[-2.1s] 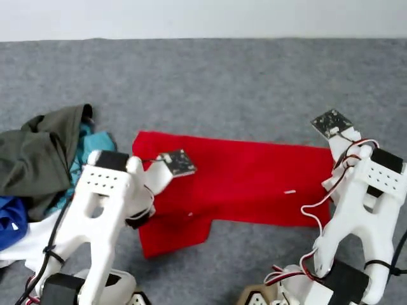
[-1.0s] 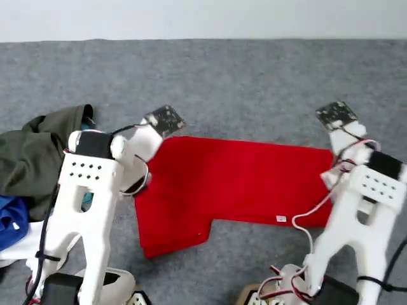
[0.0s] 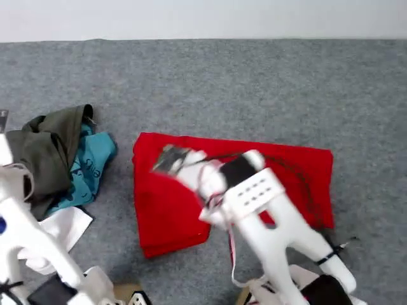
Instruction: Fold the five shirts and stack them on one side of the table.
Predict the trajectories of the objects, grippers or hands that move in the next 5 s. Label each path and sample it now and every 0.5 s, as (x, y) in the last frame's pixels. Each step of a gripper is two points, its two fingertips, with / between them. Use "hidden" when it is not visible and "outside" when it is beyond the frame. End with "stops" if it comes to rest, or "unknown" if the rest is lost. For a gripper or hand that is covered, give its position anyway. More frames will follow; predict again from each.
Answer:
left gripper: (19, 203)/(3, 205) (13, 214)/(2, 218) (13, 214)/(2, 218) (13, 214)/(2, 218) (13, 214)/(2, 218) (13, 214)/(2, 218) (13, 214)/(2, 218) (13, 215)/(2, 219) (14, 215)/(2, 219) (15, 214)/(3, 217) (16, 211)/(4, 215)
right gripper: (224, 214)/(233, 196) (182, 242)/(183, 220) (174, 252)/(171, 226) (173, 249)/(170, 230) (173, 240)/(172, 235) (179, 213)/(179, 208) (185, 190)/(187, 185) (192, 185)/(195, 180) (188, 178)/(194, 166) (189, 180)/(198, 164) (199, 198)/(208, 179)

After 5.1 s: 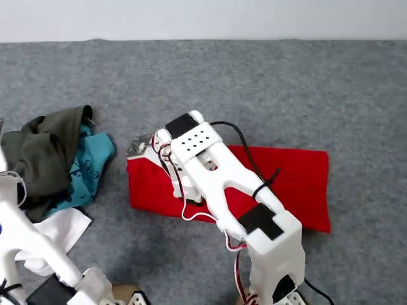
red shirt: (230, 185) (230, 185) (230, 185) (230, 185) (230, 185) (230, 185) (231, 186) (234, 187) (278, 191) (287, 191) (260, 187)
left gripper: (17, 211)/(4, 214) (22, 205)/(8, 207) (22, 205)/(7, 207) (22, 201)/(8, 203) (26, 197)/(13, 199) (31, 194)/(18, 196) (31, 194)/(18, 196) (31, 194)/(18, 196) (32, 194)/(18, 196) (41, 190)/(27, 191) (50, 187)/(37, 187)
right gripper: (201, 201)/(211, 182) (208, 199)/(217, 183) (211, 172)/(224, 157) (247, 166)/(269, 158) (287, 176)/(321, 176) (295, 179)/(329, 178) (303, 185)/(321, 185) (310, 186)/(317, 186) (364, 180)/(369, 181) (367, 166)/(372, 167) (294, 163)/(299, 162)

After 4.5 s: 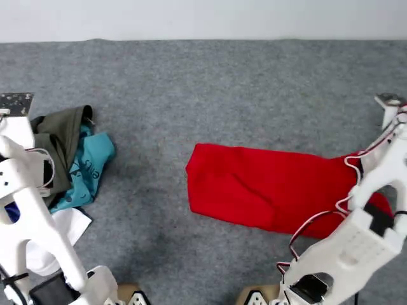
red shirt: (287, 191) (260, 187) (241, 184) (237, 184) stops
left gripper: (41, 190)/(27, 191) (50, 187)/(37, 187) (56, 185)/(43, 185) (56, 185)/(43, 185) (56, 185)/(42, 185) (55, 185)/(42, 185) (55, 184)/(41, 184) (43, 195)/(31, 198) (34, 204)/(22, 208) stops
right gripper: (367, 166)/(372, 167) (294, 163)/(299, 162) (237, 159)/(242, 157) (214, 151)/(219, 148) (217, 144)/(224, 141) (236, 151)/(247, 146) (256, 158)/(270, 151) (230, 171)/(242, 160) (216, 181)/(227, 169) (233, 182)/(244, 175) (201, 197)/(208, 187)

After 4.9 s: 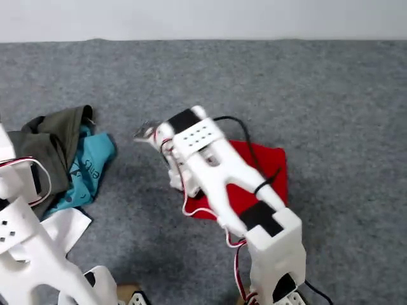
right gripper: (198, 198)/(205, 187) (210, 197)/(217, 187) (221, 196)/(229, 187) (225, 196)/(234, 187) (230, 196)/(239, 188) (209, 189)/(218, 178) (229, 189)/(238, 180) (220, 193)/(229, 184) (203, 198)/(210, 187) (202, 197)/(210, 186) (228, 187)/(237, 178)

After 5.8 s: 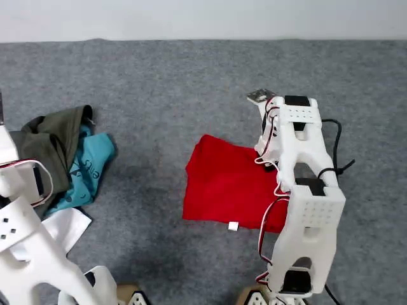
right gripper: (268, 170)/(280, 166) (237, 163)/(247, 157) (205, 156)/(214, 148) (201, 153)/(211, 144) (201, 157)/(211, 147) (219, 163)/(233, 153) (239, 178)/(261, 174) (248, 193)/(283, 199) (247, 201)/(291, 208) (247, 210)/(281, 203) (247, 210)/(265, 203)

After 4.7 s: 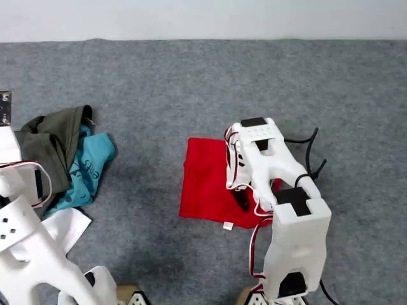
red shirt: (231, 183) (232, 183) (273, 173) (297, 168) (298, 168) (298, 168) (298, 168) (300, 168) (302, 169) (335, 175) (373, 176)
right gripper: (246, 210)/(272, 203) (247, 209)/(261, 204) (310, 184)/(317, 184) (332, 166)/(346, 166) (328, 151)/(351, 158) (300, 160)/(341, 179) (293, 168)/(337, 183) (298, 170)/(332, 180) (308, 173)/(328, 181) (348, 176)/(358, 181) (386, 178)/(393, 182)

